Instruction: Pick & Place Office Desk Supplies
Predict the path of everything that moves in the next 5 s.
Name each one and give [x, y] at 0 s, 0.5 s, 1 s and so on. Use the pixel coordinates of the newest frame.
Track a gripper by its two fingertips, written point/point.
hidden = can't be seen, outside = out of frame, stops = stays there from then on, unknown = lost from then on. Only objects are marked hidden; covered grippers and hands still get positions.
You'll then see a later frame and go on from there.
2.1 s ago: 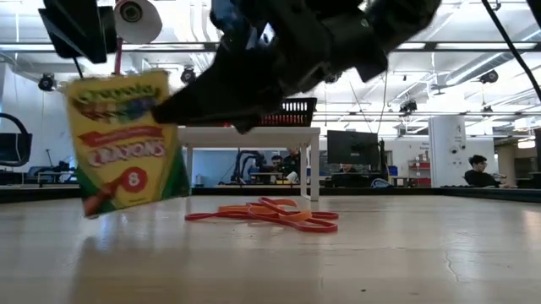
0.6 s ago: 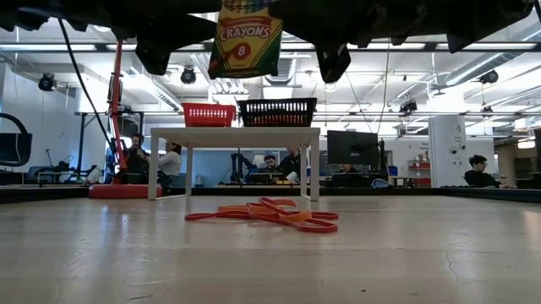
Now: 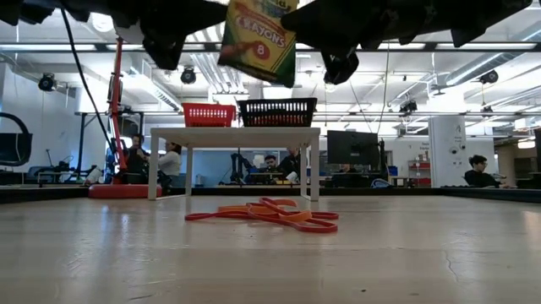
yellow Crayola crayon box: [260, 35] [270, 52] [271, 45] [272, 42] [264, 38] [257, 35] [232, 9] [217, 40] [215, 79] [211, 99] [208, 104]
robot's left gripper: [239, 20]/outside [240, 50]/[240, 31] [245, 38]/[246, 16] [241, 50]/[241, 28] [250, 31]/[250, 2] [254, 16]/[255, 12] outside [214, 18]/[215, 15] [212, 75]/[214, 74] [208, 94]/[210, 92] [212, 105]/[214, 103]
robot's right gripper: [282, 27]/[282, 30] [290, 36]/[290, 39] [292, 18]/[291, 22] [298, 23]/[297, 27] [289, 18]/[289, 22] [291, 14]/[289, 27] [317, 35]/[314, 50] [303, 69]/[302, 79] [295, 55]/[294, 64] [294, 53]/[293, 61] [293, 53]/[293, 60]

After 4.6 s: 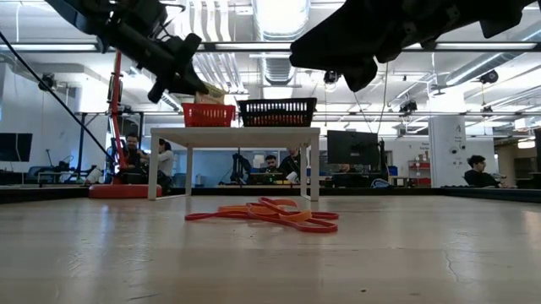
yellow Crayola crayon box: [210, 102] [208, 104] [206, 106] [204, 107] [205, 110] [207, 114] stops
robot's left gripper: [207, 95]/[209, 94] [211, 106]/[213, 103] [203, 100]/[207, 96] [198, 106]/[205, 99] [193, 94]/[203, 84] [167, 77]/[176, 73] [166, 113]/[167, 113] [175, 112]/[175, 112] [184, 114]/[185, 114] [189, 105]/[189, 105] [169, 121]/[169, 121]

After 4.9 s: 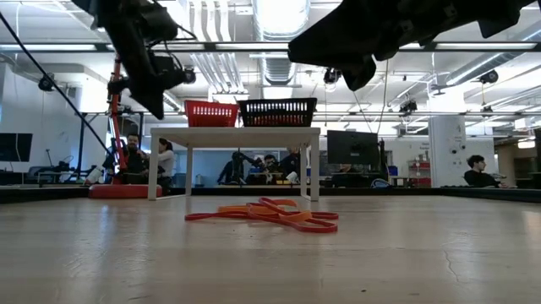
red rubber band: [260, 215] [260, 215] [260, 215] [260, 215] [262, 215] [286, 215] hidden hidden [289, 74] [277, 91] hidden
red rubber band: [295, 217] [295, 217] [295, 217] [295, 217] [295, 217] [297, 217] [317, 220] [325, 221] stops
orange rubber band: [285, 211] [285, 211] [285, 211] [285, 211] [285, 211] [287, 212] [313, 214] [324, 215] stops
robot's left gripper: [160, 117]/[161, 117] [194, 112]/[194, 112] [191, 95]/[192, 95] [181, 67]/[181, 66] [157, 34]/[157, 34] [167, 68]/[167, 68] [170, 79]/[170, 79] stops
robot's right gripper: [291, 51]/[291, 57] [291, 51]/[291, 56] [290, 67]/[290, 73] [317, 163]/[312, 165] [318, 215]/[309, 210] [360, 213]/[360, 213] [337, 28]/[337, 28] outside [281, 50]/[282, 50] [279, 79]/[280, 80] [291, 47]/[293, 54]

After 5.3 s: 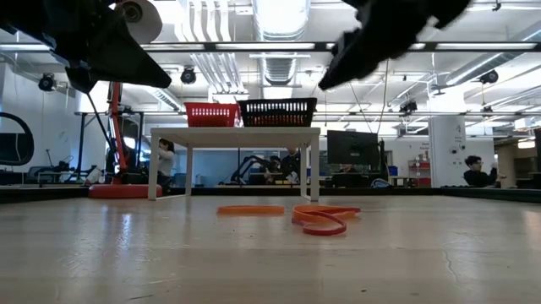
red rubber band: [325, 221] [325, 221] [325, 221] [325, 221] [325, 221] [325, 221] [325, 221] [325, 221] [325, 221] [320, 210] [295, 154]
orange rubber band: [250, 210] [250, 210] [253, 211] [261, 150] [267, 57] hidden hidden hidden hidden hidden hidden
orange rubber band: [324, 215] [324, 215] [324, 215] [324, 215] [324, 215] [324, 215] [324, 215] [324, 215] [324, 215] [318, 204] [291, 154]
robot's right gripper: [331, 78]/[322, 86] [331, 181]/[323, 183] [273, 213]/[273, 210] [286, 167]/[286, 167] [285, 53]/[285, 53] [286, 88]/[287, 89] [285, 71]/[290, 76] [355, 130]/[344, 132] [379, 198]/[359, 194] [363, 212]/[362, 212] [326, 61]/[325, 61]

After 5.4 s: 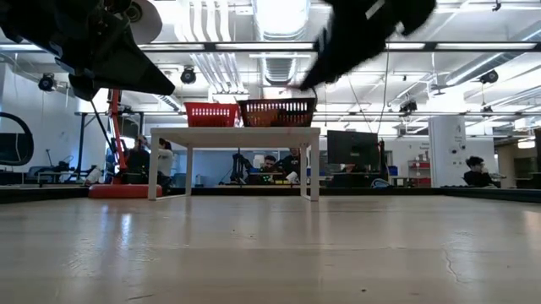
red rubber band: [275, 110] [316, 168] [349, 215] [349, 214] [349, 213] [337, 194] [305, 157] [308, 186] [320, 214] stops
orange rubber band: [270, 114] [316, 171] [352, 216] [352, 216] [352, 216] [339, 182] [304, 130] [323, 173] [346, 211] [343, 211] [301, 131]
robot's right gripper: [302, 86]/[302, 86] [368, 166]/[360, 172] [365, 190]/[350, 193] [353, 197]/[347, 196] [355, 216]/[350, 213] [348, 191]/[348, 191] [298, 81]/[298, 81] [352, 161]/[351, 161] [377, 196]/[371, 191] [377, 215]/[373, 214] [317, 129]/[317, 129]

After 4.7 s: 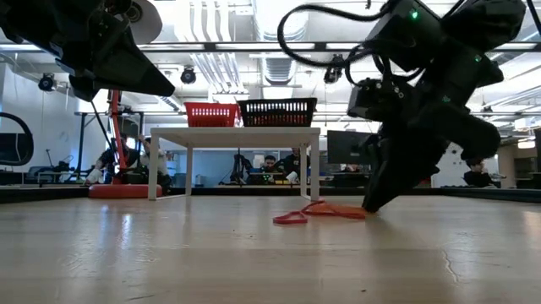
red rubber band: [318, 214] [315, 216] [315, 216] [315, 216] [314, 215] [297, 163] [286, 133] [276, 111] [272, 103] stops
orange rubber band: [340, 211] [275, 78] [278, 99] hidden hidden hidden hidden hidden hidden hidden hidden
robot's left gripper: [174, 90]/[174, 90] [174, 90]/[174, 90] [173, 91]/[174, 90] [173, 91]/[174, 90] [175, 90]/[175, 90] [175, 91]/[175, 90] [175, 90]/[175, 90] [176, 65]/[177, 64] [153, 29]/[152, 28] [141, 61]/[141, 61] [138, 77]/[137, 75]
robot's right gripper: [370, 211]/[370, 210] [291, 73]/[291, 73] [284, 75]/[285, 75] [300, 69]/[300, 76] [315, 188]/[315, 186] [306, 182]/[306, 182] [285, 29]/[285, 29] [279, 89]/[282, 91] [312, 31]/[314, 41] [387, 25]/[383, 36] [417, 19]/[413, 25]

